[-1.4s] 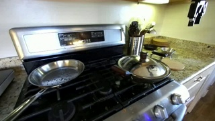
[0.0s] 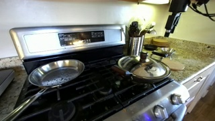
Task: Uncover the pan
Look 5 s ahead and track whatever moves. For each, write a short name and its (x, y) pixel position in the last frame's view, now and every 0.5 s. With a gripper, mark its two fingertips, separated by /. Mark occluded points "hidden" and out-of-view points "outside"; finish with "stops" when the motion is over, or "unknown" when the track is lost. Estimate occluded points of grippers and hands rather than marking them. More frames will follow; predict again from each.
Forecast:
steel pan lid with knob: (144, 67) (144, 67) (144, 67) (144, 67) (144, 67) (144, 67) (144, 67) (144, 66) (144, 65) (143, 57) (148, 49)
gripper: (171, 33)/(166, 36) (165, 35)/(161, 39) (159, 37)/(154, 40) (150, 44)/(145, 47) (144, 51)/(139, 53) (145, 55)/(140, 58) (146, 57)/(142, 60) (145, 58)/(143, 60) (146, 57)/(144, 59) (144, 50)/(142, 53) (148, 39)/(146, 41)

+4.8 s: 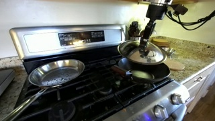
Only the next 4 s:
steel pan lid with knob: (142, 52) (157, 45) (171, 38) (175, 44) (179, 49) (180, 55) (170, 62) (169, 64) (170, 65)
gripper: (145, 43)/(143, 46) (157, 34)/(154, 36) (175, 31)/(172, 33) (191, 32)/(187, 33) (194, 41)/(189, 42) (182, 50)/(178, 51) (172, 56)/(168, 57) (172, 59)/(168, 60) (174, 58)/(168, 59)

